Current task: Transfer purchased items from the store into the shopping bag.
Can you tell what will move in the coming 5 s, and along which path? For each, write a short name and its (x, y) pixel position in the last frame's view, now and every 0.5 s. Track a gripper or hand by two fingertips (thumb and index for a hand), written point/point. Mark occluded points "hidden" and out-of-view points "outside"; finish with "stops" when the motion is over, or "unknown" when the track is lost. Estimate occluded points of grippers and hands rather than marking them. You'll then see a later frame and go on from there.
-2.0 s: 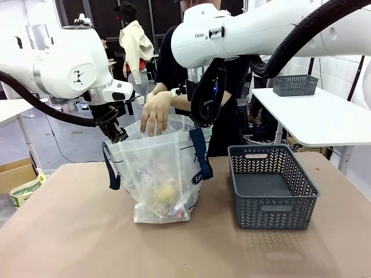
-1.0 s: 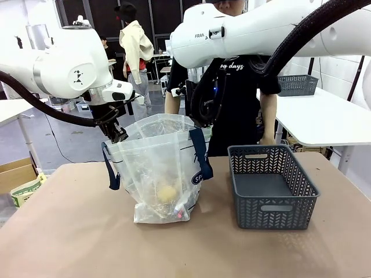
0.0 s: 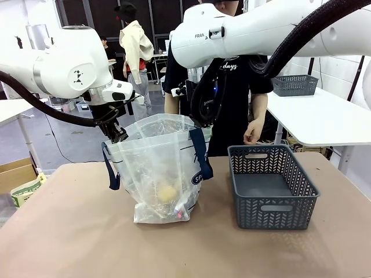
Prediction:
gray perforated plastic basket: (271, 187) (271, 185) (280, 158) (291, 126) (307, 110) (326, 107) (336, 109) stops
hand on the left: (175, 136)/(171, 142) (173, 135)/(169, 142) (206, 120)/(202, 131) (248, 101)/(244, 119) (279, 96)/(281, 114) (308, 103)/(315, 115) (317, 111)/(322, 122) (294, 128)/(295, 135) (276, 142)/(273, 147) (273, 146)/(270, 152) (270, 151)/(266, 156)
hand on the right: (245, 137)/(246, 143) (255, 142)/(254, 151) (257, 124)/(258, 133) (257, 100)/(260, 109) (271, 91)/(275, 97) (296, 95)/(298, 99) (311, 97)/(314, 100) outside outside outside outside
robot's left gripper: (118, 149)/(118, 149) (118, 149)/(118, 149) (118, 149)/(118, 149) (122, 146)/(122, 146) (131, 140)/(131, 140) (132, 140)/(132, 140) (130, 139)/(129, 139) (131, 139)/(130, 139) (136, 139)/(135, 139) (147, 138)/(146, 138) (151, 139)/(151, 139)
robot's right gripper: (208, 137)/(208, 137) (208, 137)/(208, 137) (208, 137)/(208, 137) (204, 137)/(203, 137) (189, 138)/(189, 138) (187, 138)/(187, 139) (176, 137)/(175, 137) (180, 140)/(180, 140) (175, 138)/(175, 138) (170, 134)/(170, 134) (164, 133)/(164, 133)

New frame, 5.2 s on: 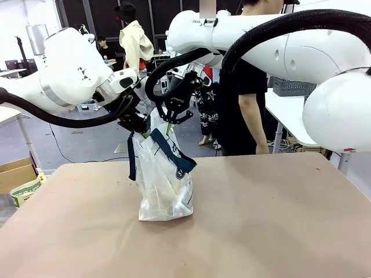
gray perforated plastic basket: (295, 85) (295, 85) (296, 88) (298, 93) (309, 98) (314, 98) stops
hand on the left: (268, 153)/(265, 158) (266, 152)/(262, 156) (262, 152)/(257, 156) (259, 153)/(253, 156) (256, 153)/(250, 155) (258, 153)/(251, 155) (259, 153)/(253, 156) (257, 153)/(251, 156) (252, 152)/(245, 155) (245, 151)/(237, 154) (237, 151)/(229, 152)
hand on the right: outside outside outside (281, 90)/(284, 93) outside outside outside (267, 105)/(265, 111) outside outside outside
robot's left gripper: (150, 139)/(150, 139) (152, 136)/(152, 136) (152, 137)/(152, 137) (155, 133)/(155, 133) (156, 134)/(156, 134) (153, 133)/(153, 133) (150, 132)/(150, 132) (151, 135)/(151, 135) (154, 135)/(150, 135) (157, 132)/(149, 133) (159, 126)/(151, 129)
robot's right gripper: (165, 133)/(165, 133) (164, 133)/(163, 132) (160, 130)/(160, 130) (155, 132)/(155, 132) (154, 132)/(154, 131) (152, 131)/(152, 131) (150, 132)/(150, 132) (152, 134)/(152, 134) stops

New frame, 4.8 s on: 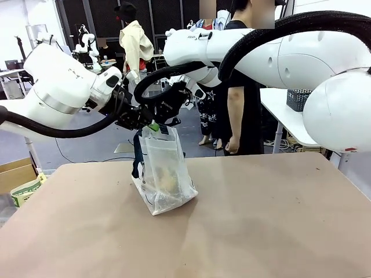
hand on the left: (236, 151)/(228, 152) (238, 151)/(231, 153) (241, 151)/(233, 153) (243, 150)/(235, 152) (245, 150)/(238, 152) (248, 150)/(241, 152) (254, 151)/(247, 153) (257, 151)/(249, 153) stops
robot's left gripper: (158, 129)/(150, 131) (162, 121)/(151, 127) (165, 124)/(149, 133) (168, 131)/(151, 139) (167, 133)/(151, 141) (165, 135)/(154, 140) (161, 138)/(158, 140) (159, 139)/(159, 139) stops
robot's right gripper: (152, 135)/(152, 135) (152, 135)/(152, 135) (152, 135)/(151, 135) (152, 135)/(152, 135) (152, 135)/(152, 135) (153, 135)/(153, 135) (154, 135)/(153, 135) (153, 136)/(153, 135) (153, 136)/(153, 135) (158, 131)/(150, 124) (183, 124)/(164, 108)

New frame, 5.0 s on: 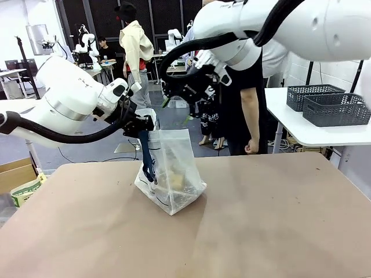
translucent shopping bag with navy handles: (169, 169) (168, 169) (163, 169) (163, 169) (162, 169) (162, 168) (162, 168) (162, 168) (160, 166) (140, 161) (115, 155)
hand on the left: (257, 151)/(250, 153) (257, 151)/(250, 153) (257, 151)/(250, 154) (258, 151)/(251, 154) (259, 152)/(251, 154) (260, 152)/(252, 154) (262, 152)/(254, 154) (265, 151)/(257, 153) stops
robot's left gripper: (158, 140)/(157, 140) (155, 143)/(155, 143) (150, 143)/(150, 143) (151, 143)/(151, 143) (151, 143)/(151, 143) (151, 143)/(151, 143) (152, 143)/(152, 143) (152, 143)/(152, 143) (151, 142)/(151, 142) (137, 124)/(137, 124) (108, 120)/(107, 120)
robot's right gripper: (183, 124)/(164, 108) (212, 117)/(187, 103) (236, 128)/(211, 125) (243, 125)/(219, 124) (252, 115)/(236, 121) (260, 101)/(258, 113) (255, 95)/(253, 106) stops

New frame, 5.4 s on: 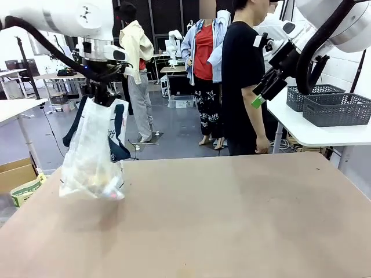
translucent shopping bag with navy handles: (96, 151) (108, 148) (104, 149) (71, 141) (54, 144) (51, 149) (50, 150) (58, 150) (61, 150) (57, 158) (55, 160)
robot's left gripper: (100, 119)/(99, 119) (105, 117)/(104, 117) (102, 120)/(101, 120) (69, 110)/(69, 110) (47, 117)/(47, 117) (46, 121)/(46, 121) (47, 122)/(46, 122) (54, 123)/(54, 123) (53, 127)/(53, 127) (46, 139)/(46, 138) (46, 140)/(46, 140)

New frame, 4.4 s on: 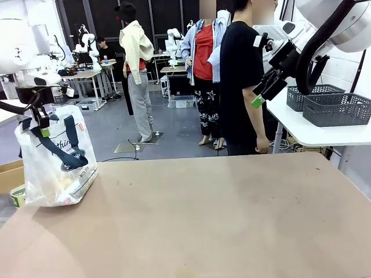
translucent shopping bag with navy handles: (57, 158) (56, 160) (53, 161) (51, 162) stops
robot's left gripper: (46, 137)/(46, 136) (45, 141)/(45, 140) (46, 141)/(45, 140) (48, 141)/(43, 135) (48, 129)/(40, 121) (48, 121)/(40, 112) (48, 117)/(39, 108) (48, 116)/(39, 108) (48, 117)/(39, 108) (55, 114)/(51, 107) (65, 109)/(68, 102)

